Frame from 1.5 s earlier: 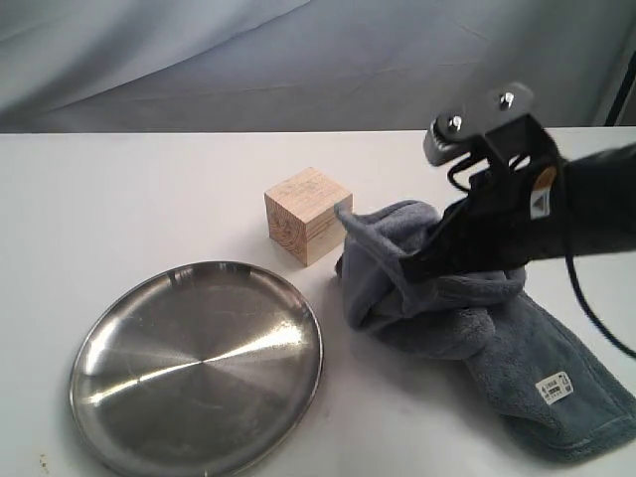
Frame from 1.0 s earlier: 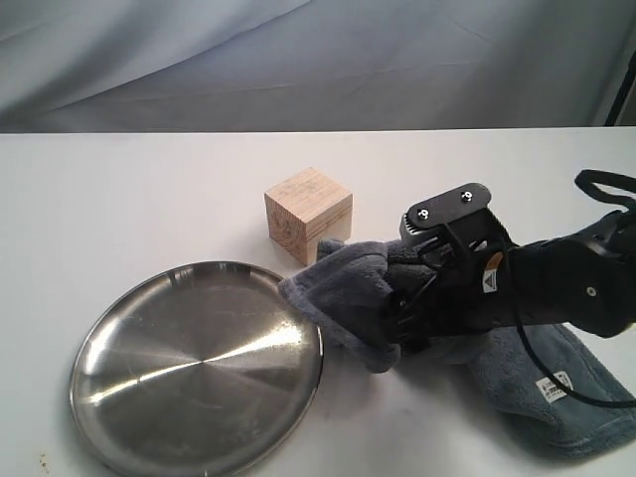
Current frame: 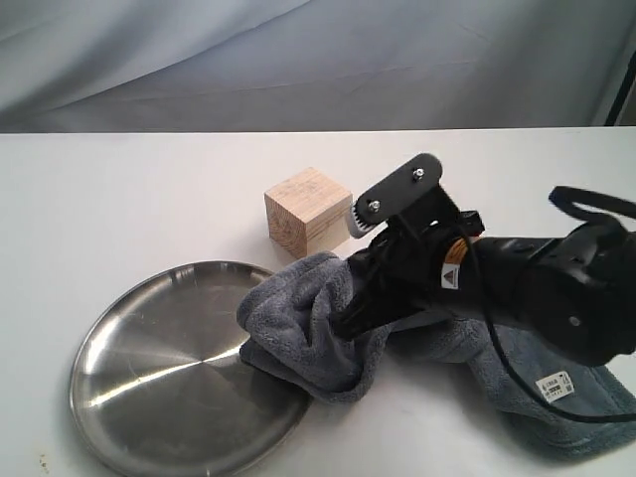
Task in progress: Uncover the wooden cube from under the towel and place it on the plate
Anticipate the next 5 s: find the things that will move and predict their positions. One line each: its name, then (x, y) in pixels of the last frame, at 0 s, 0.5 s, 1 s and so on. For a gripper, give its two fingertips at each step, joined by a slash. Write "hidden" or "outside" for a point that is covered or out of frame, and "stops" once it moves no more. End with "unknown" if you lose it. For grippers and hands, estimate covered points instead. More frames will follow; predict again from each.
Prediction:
wooden cube: (308, 216) (308, 216) (308, 216) (308, 216) (308, 216) (308, 216) (308, 216) (308, 216) (308, 216) (308, 216) (315, 202)
grey-blue towel: (437, 350) (456, 335) (475, 321) (486, 310) stops
robot's right gripper: (358, 262)/(360, 260) (371, 303)/(371, 303) (478, 287)/(478, 287) (505, 279)/(505, 279) (473, 275)/(473, 275) (436, 162)/(436, 162) (336, 196)/(415, 156) (292, 172)/(353, 124) (275, 205)/(329, 162) (280, 229)/(329, 185) (281, 232)/(321, 194)

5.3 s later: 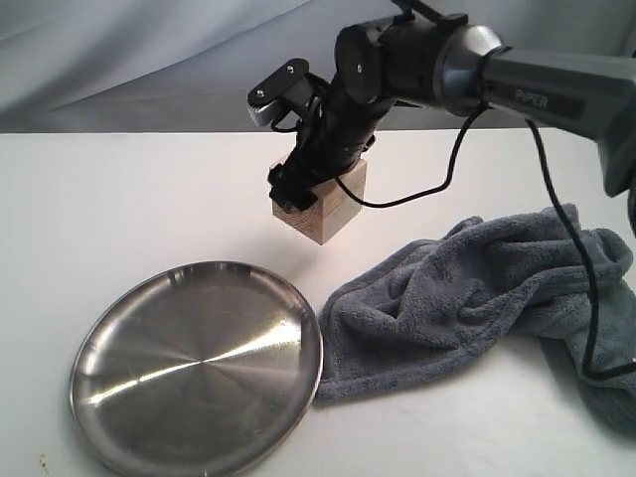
wooden cube: (319, 194) (242, 235) (205, 313) (200, 325) (198, 333) stops
robot's right gripper: (286, 208)/(328, 167) (218, 261)/(247, 202) (178, 350)/(199, 277) (167, 366)/(192, 296) (171, 371)/(195, 301) (172, 385)/(201, 300) (171, 281)/(212, 191) (352, 39)/(383, 7) outside outside outside

